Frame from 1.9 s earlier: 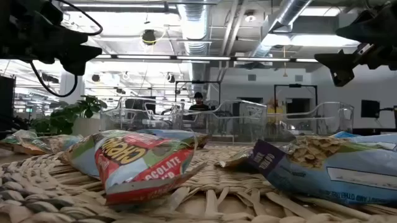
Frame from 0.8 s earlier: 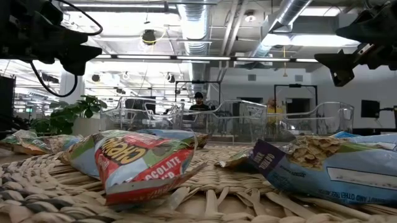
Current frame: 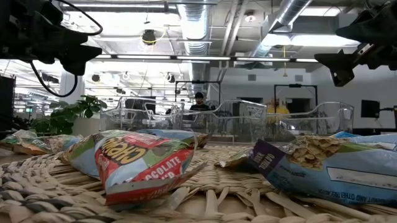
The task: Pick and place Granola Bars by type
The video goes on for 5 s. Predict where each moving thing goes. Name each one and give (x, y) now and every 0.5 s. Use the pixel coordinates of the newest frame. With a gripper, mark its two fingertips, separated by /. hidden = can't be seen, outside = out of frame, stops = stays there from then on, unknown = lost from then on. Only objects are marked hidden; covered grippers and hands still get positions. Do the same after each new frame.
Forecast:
blue and purple granola bar: (171, 139) (171, 139) (171, 139) (171, 139) (171, 139) (172, 139) (178, 131) (199, 91) (221, 52) (233, 25) (213, 51)
robot's left gripper: (102, 53)/(89, 42) (102, 55)/(89, 45) (114, 79)/(106, 74) (144, 80)/(135, 76) (149, 116)/(144, 116) (152, 131)/(149, 134) (156, 136)/(154, 140) (157, 138)/(156, 139) (214, 82)/(214, 82) (228, 24)/(230, 23) (210, 58)/(211, 58)

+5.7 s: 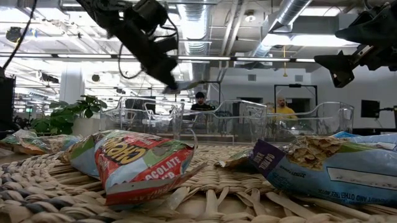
blue and purple granola bar: (184, 87) (156, 95) hidden hidden hidden hidden hidden hidden hidden hidden hidden
red and blue granola bar: hidden hidden hidden hidden hidden hidden hidden hidden hidden (38, 110) (126, 70)
robot's left gripper: (175, 87)/(176, 88) (142, 96)/(142, 96) (137, 98)/(138, 99) (126, 78)/(122, 77) (61, 56)/(40, 46) outside outside outside outside outside (150, 66)/(150, 64)

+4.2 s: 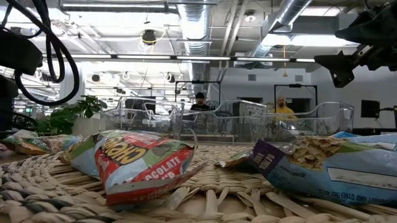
red and blue granola bar: hidden (38, 110) (185, 43) (198, 46) (210, 44) (246, 62) (276, 64) (280, 100) (284, 136) (282, 138) (281, 139)
robot's left gripper: outside (23, 113)/(20, 111) (192, 39)/(192, 37) (204, 47)/(205, 47) (213, 43)/(214, 43) (247, 59)/(248, 60) (273, 65)/(274, 65) (278, 57)/(280, 62) (270, 53)/(277, 63) (272, 55)/(280, 64) (258, 71)/(262, 74)

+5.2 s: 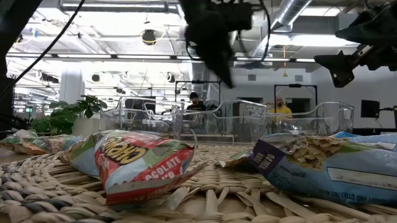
red and blue granola bar: hidden hidden hidden hidden hidden hidden hidden hidden (47, 40) (128, 29) (238, 18)
robot's left gripper: (232, 87)/(229, 86) (159, 106)/(148, 103) (71, 118)/(57, 117) outside outside outside outside outside outside (202, 33)/(205, 25) (236, 37)/(241, 33)

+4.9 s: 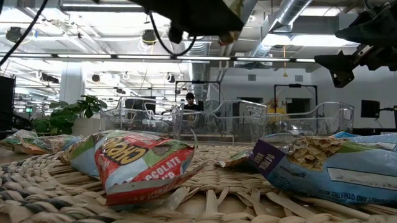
red and blue granola bar: (238, 14) (238, 34) (238, 42) (239, 42) (243, 26) (247, 23) (247, 24) (245, 25) (245, 30) (262, 52) (283, 75)
robot's left gripper: (235, 31)/(241, 27) (235, 51)/(239, 49) (235, 58)/(238, 56) (236, 58)/(240, 55) (243, 39)/(247, 34) (246, 35)/(250, 30) (244, 40)/(248, 36) (244, 40)/(248, 36) (242, 42)/(246, 38) (233, 54)/(245, 46) (231, 59)/(244, 50)
robot's right gripper: (334, 38)/(314, 60) (334, 38)/(314, 60) (334, 38)/(314, 60) (332, 32)/(313, 55) (308, 29)/(302, 47) (278, 22)/(278, 34) (254, 12)/(256, 25) (240, 16)/(243, 26) (241, 22)/(242, 23) (252, 55)/(253, 55) (278, 74)/(279, 74)

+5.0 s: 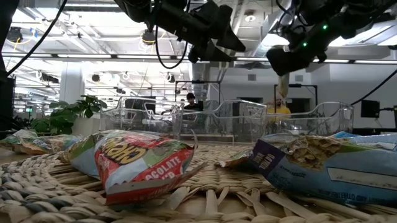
robot's left gripper: (231, 59)/(244, 50) (231, 60)/(244, 51) (231, 60)/(244, 51) (231, 64)/(244, 54) (218, 88)/(216, 76) (177, 97)/(180, 82) (188, 87)/(196, 73) (169, 92)/(182, 77) (89, 91)/(108, 86) (67, 88)/(96, 92) (54, 131)/(81, 137)
robot's right gripper: (278, 74)/(279, 74) (280, 80)/(285, 79) (276, 82)/(288, 78) (259, 75)/(264, 79) (270, 45)/(268, 56) (287, 48)/(279, 60) (325, 27)/(309, 43) (340, 17)/(318, 33) (332, 26)/(315, 40) (332, 29)/(315, 43) (333, 31)/(315, 44)

